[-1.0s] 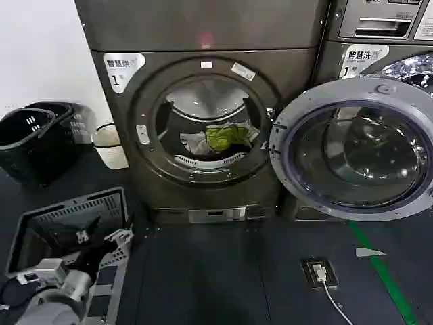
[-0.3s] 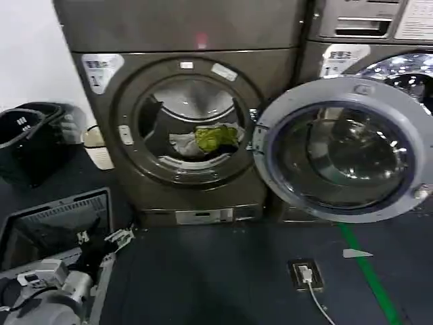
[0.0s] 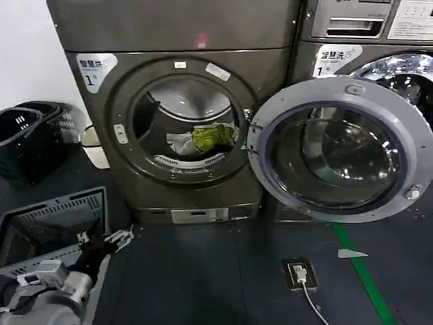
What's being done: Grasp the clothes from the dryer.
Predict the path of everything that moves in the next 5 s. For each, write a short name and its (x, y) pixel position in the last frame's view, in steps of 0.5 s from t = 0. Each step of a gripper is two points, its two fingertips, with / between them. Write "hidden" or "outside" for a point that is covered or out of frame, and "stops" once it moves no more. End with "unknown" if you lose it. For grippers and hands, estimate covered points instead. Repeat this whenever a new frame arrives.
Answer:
dark blue garment: (218, 150) (209, 150) (203, 150) (198, 155) (197, 164) (194, 175) (195, 183) (194, 190) stops
black robot gripper: (100, 217)/(133, 214) (100, 217)/(133, 214) (100, 217)/(133, 214) (99, 216)/(133, 214) (98, 215)/(132, 213) (97, 215)/(131, 214) (96, 214)/(130, 212) (102, 205)/(135, 205) (119, 180)/(149, 181) (140, 155)/(169, 157) (152, 142)/(177, 146)

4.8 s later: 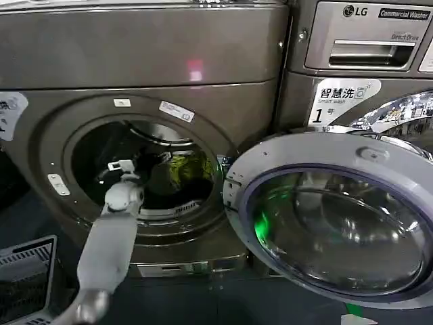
dark blue garment: (194, 190) (194, 190) (194, 190) (194, 190) (194, 190) (194, 190) (194, 186) (192, 174) (181, 164) (165, 161) (163, 160)
black robot gripper: (146, 146)/(173, 148) (159, 138)/(182, 143) (171, 151)/(184, 166) (175, 172)/(175, 190) (176, 180)/(172, 195) (178, 184)/(174, 194) (179, 180)/(178, 184) (176, 160)/(180, 163) (162, 142)/(167, 143) (145, 135)/(151, 136) (141, 135)/(147, 136)

